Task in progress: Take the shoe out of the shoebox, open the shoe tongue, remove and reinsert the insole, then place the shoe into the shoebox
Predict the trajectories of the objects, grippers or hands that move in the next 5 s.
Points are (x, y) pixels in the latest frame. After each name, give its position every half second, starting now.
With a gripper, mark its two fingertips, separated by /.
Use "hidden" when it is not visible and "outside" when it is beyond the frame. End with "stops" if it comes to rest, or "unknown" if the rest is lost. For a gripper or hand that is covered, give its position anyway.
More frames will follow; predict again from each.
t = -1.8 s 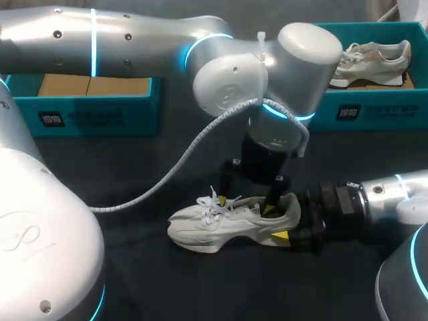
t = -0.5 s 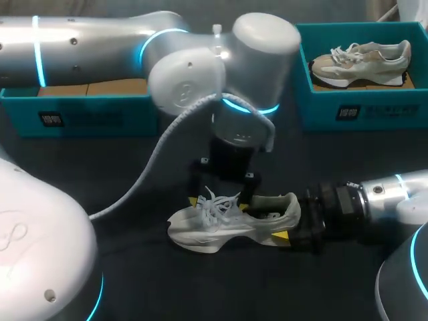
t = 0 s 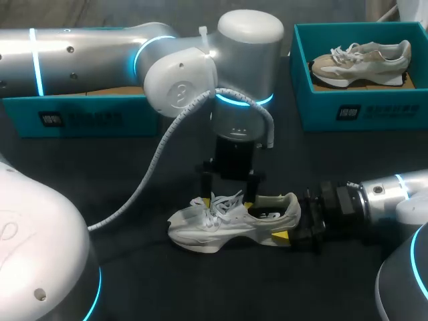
robot's left gripper: (209, 206)/(242, 209) (229, 206)/(234, 207) (226, 205)/(228, 205) (200, 205)/(202, 205) (180, 218)/(181, 218) (168, 222)/(185, 218) (159, 198)/(196, 198) (181, 180)/(197, 187) (207, 190)/(207, 190) (216, 186)/(217, 187) (239, 197)/(239, 198)

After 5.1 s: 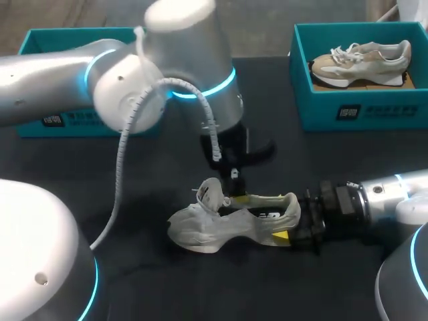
robot's left gripper: (242, 200)/(242, 201) (254, 202)/(254, 203) (267, 210)/(267, 211) (256, 219)/(256, 219) (243, 229)/(243, 230) (241, 232)/(241, 232) (241, 228)/(240, 233) (240, 224)/(240, 234) (239, 217)/(239, 226) (240, 216)/(240, 219) (240, 211)/(240, 213)

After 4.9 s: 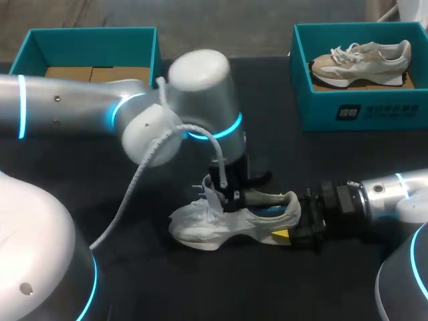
robot's left gripper: (241, 213)/(241, 214) (238, 210)/(238, 211) (235, 209)/(235, 210) (247, 206)/(245, 214) (248, 197)/(245, 208) (254, 201)/(252, 215) (257, 205)/(256, 219) (267, 208)/(267, 221) (269, 214)/(270, 224) (274, 215)/(274, 215) (270, 209)/(270, 210)

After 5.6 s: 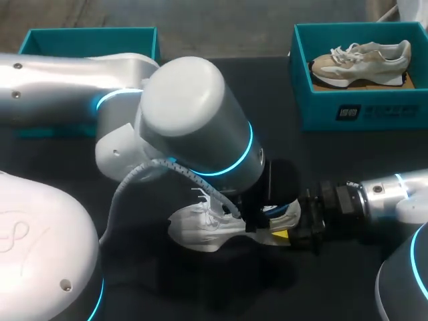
robot's left gripper: (267, 202)/(267, 222) (273, 204)/(274, 228) (275, 207)/(279, 227) (273, 204)/(277, 223) (270, 200)/(275, 217) (269, 199)/(274, 216) (271, 200)/(275, 215) (273, 207)/(273, 210) (282, 202)/(283, 204) (285, 200)/(286, 203) (288, 195)/(289, 198)

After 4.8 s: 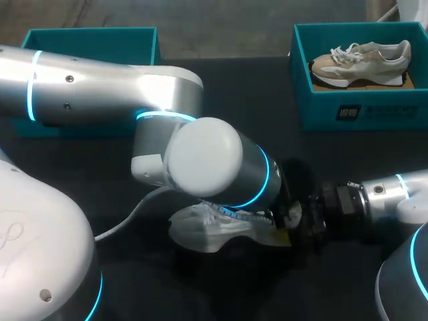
blue and black insole: hidden hidden (249, 213) (250, 213) (250, 213) (250, 213) (250, 212) (251, 210) (260, 201) (274, 188) (288, 176)
robot's left gripper: (285, 198)/(286, 200) (290, 193)/(293, 202) (281, 194)/(285, 207) (276, 199)/(279, 212) (274, 198)/(278, 209) (275, 200)/(278, 210) (276, 200)/(279, 209) (280, 203)/(281, 206) (287, 190)/(288, 192) (302, 181)/(303, 184) (318, 168)/(319, 170)

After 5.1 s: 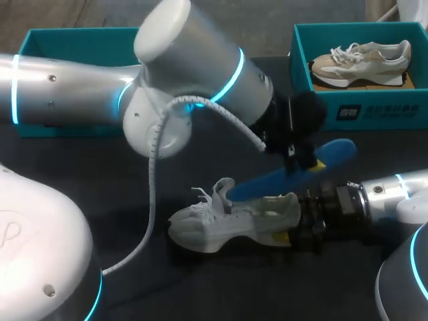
blue and black insole: (291, 174) (298, 152) (294, 135) (288, 120) (281, 105) (269, 98) (257, 88) (242, 75) (236, 76) (230, 80) (224, 84)
robot's left gripper: (320, 166)/(320, 168) (329, 145)/(329, 148) (321, 125)/(321, 128) (318, 116)/(318, 118) (306, 84)/(306, 86) (288, 70)/(287, 72) (273, 60)/(273, 62) (256, 40)/(255, 42) (249, 37)/(248, 38) (241, 38)/(240, 40) (237, 38)/(236, 39)

